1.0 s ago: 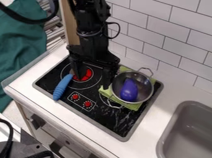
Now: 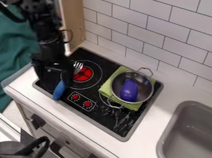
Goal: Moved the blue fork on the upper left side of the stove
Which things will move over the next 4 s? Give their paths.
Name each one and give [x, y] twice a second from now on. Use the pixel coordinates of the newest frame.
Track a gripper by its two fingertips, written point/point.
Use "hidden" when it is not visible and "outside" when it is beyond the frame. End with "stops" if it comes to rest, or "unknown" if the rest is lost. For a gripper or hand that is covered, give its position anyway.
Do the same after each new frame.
blue-handled fork: [67, 81] [67, 81] [66, 81] [72, 75] [82, 57] [87, 58] [80, 56] [78, 58] [77, 59]
black robot gripper: [46, 84]/[68, 87] [50, 89]/[70, 88] [54, 89]/[65, 89] [59, 81]/[70, 82] [70, 62]/[81, 64] [76, 62]/[85, 67] [70, 60]/[79, 66] [66, 62]/[81, 68] [62, 45]/[82, 54]

